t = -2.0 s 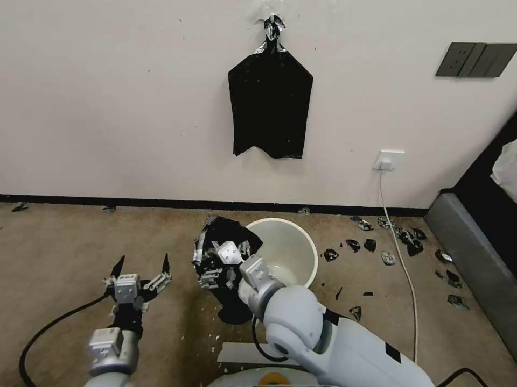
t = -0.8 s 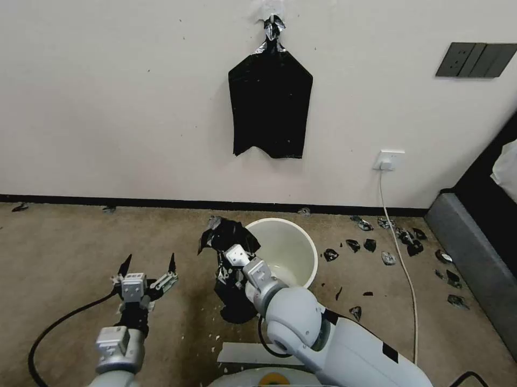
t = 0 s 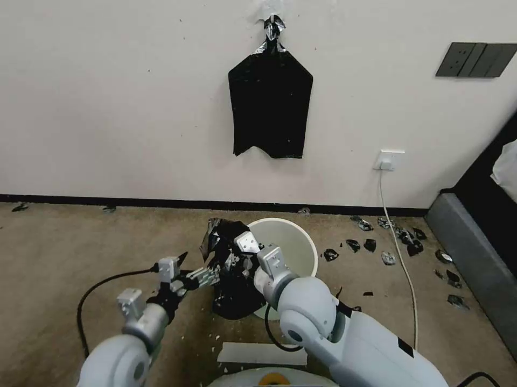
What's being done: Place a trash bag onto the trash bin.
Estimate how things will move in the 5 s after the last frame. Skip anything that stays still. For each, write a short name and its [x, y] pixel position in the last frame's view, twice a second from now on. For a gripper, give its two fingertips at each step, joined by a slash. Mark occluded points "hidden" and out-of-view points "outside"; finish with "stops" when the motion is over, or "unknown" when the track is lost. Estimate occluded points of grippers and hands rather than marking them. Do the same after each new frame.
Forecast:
black plastic trash bag: [234, 268] [233, 269] [234, 269] [234, 268] [236, 270] [237, 272] [236, 267] [235, 262] [234, 257] [236, 254] [240, 245]
white round trash bin: [277, 266] [277, 266] [277, 266] [277, 266] [277, 266] [273, 267] [266, 272] [260, 277] [253, 281] [248, 284] [244, 278]
robot's left gripper: [189, 256]/[219, 256] [207, 258]/[235, 257] [218, 259]/[243, 255] [219, 262]/[243, 257] [220, 260]/[243, 254] [232, 260]/[242, 257] [233, 260]/[235, 260] [218, 256]/[220, 256] [216, 259]/[218, 259] [211, 263]/[213, 263] [206, 252]/[208, 251]
robot's right gripper: [230, 243]/[230, 243] [227, 239]/[227, 239] [228, 239]/[228, 239] [231, 237]/[230, 237] [233, 240]/[232, 240] [235, 240]/[235, 240] [235, 239]/[235, 239] [250, 223]/[249, 223] [254, 212]/[254, 212] [266, 206]/[266, 206] [285, 211]/[285, 211]

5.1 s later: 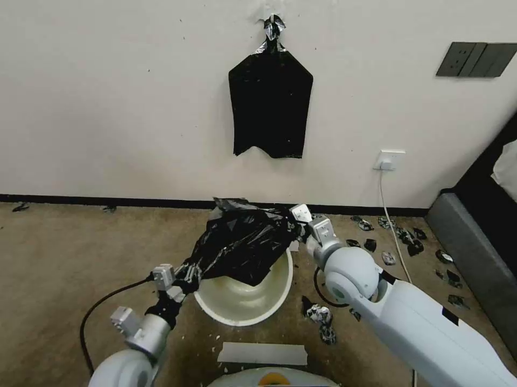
black plastic trash bag: [241, 243] [235, 236] [229, 234] [216, 222] [221, 225] [225, 229] [225, 233] [226, 234] [226, 234] [223, 235] [222, 241]
white round trash bin: [243, 277] [232, 254] [223, 246] [213, 233] [214, 238] [217, 242] [219, 245] [218, 245] [216, 244] stops
robot's left gripper: [204, 250]/[206, 250] [192, 235]/[194, 235] [184, 228]/[186, 227] [176, 227]/[177, 226] [178, 235]/[179, 234] [181, 235]/[183, 235] [181, 236]/[183, 236] [182, 237]/[184, 236] [180, 235]/[182, 235] [175, 234]/[177, 233] [171, 229]/[173, 228]
robot's right gripper: [287, 212]/[287, 212] [291, 228]/[290, 228] [287, 245]/[287, 245] [275, 258]/[275, 258] [296, 223]/[280, 232] [301, 174]/[269, 201] [268, 215]/[247, 253] [265, 225]/[250, 248] [257, 237]/[256, 239] [245, 260]/[245, 260] [239, 303]/[239, 303]

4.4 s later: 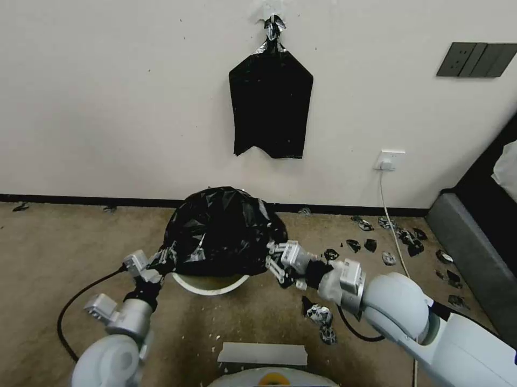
black plastic trash bag: [224, 234] [222, 239] [221, 245] [228, 250] [234, 245] [237, 244] [231, 242] [228, 247] [225, 253] [226, 257] [229, 261]
white round trash bin: [214, 243] [216, 241] [218, 239] [228, 243] [233, 244] [237, 244] [230, 240] [228, 246] [226, 252] [227, 256] [230, 260]
robot's left gripper: [177, 235]/[179, 235] [170, 231]/[172, 230] [179, 230]/[181, 229] [189, 238]/[190, 237] [196, 242]/[197, 241] [197, 244]/[198, 242] [190, 244]/[192, 242] [172, 246]/[174, 244] [178, 244]/[179, 244] [187, 241]/[189, 241] [191, 245]/[193, 245]
robot's right gripper: [247, 250]/[247, 250] [239, 296]/[239, 296] [239, 302]/[239, 303] [245, 300]/[244, 300] [255, 292]/[255, 292] [265, 287]/[265, 287] [265, 286]/[264, 293] [281, 270]/[275, 298] [326, 160]/[299, 174] [242, 207]/[236, 214] [231, 250]/[231, 250]

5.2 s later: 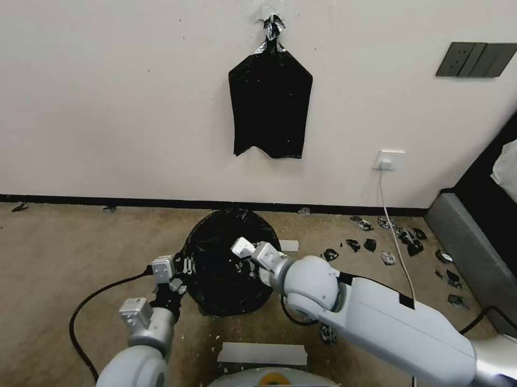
black plastic trash bag: [230, 262] [234, 264] [238, 265] [242, 265] [242, 266] [240, 270] [243, 283] [246, 293] stops
white round trash bin: [231, 261] [235, 263] [238, 264] [241, 264] [242, 265] [239, 268] [244, 279] [247, 288] stops
robot's left gripper: [192, 246]/[194, 245] [195, 246]/[198, 246] [198, 247]/[200, 247] [200, 247]/[203, 247] [202, 249]/[204, 249] [200, 260]/[201, 259] [206, 281]/[208, 280] [207, 285]/[215, 283] [197, 285]/[223, 277] [172, 254]/[207, 253] [140, 238]/[179, 237]
robot's right gripper: [231, 252]/[231, 252] [233, 254]/[233, 254] [237, 256]/[237, 256] [239, 259]/[239, 259] [239, 258]/[239, 258] [245, 241]/[244, 243] [262, 213]/[244, 227] [273, 219]/[243, 242] [273, 218]/[243, 241] [305, 206]/[271, 220] [373, 238]/[334, 240]

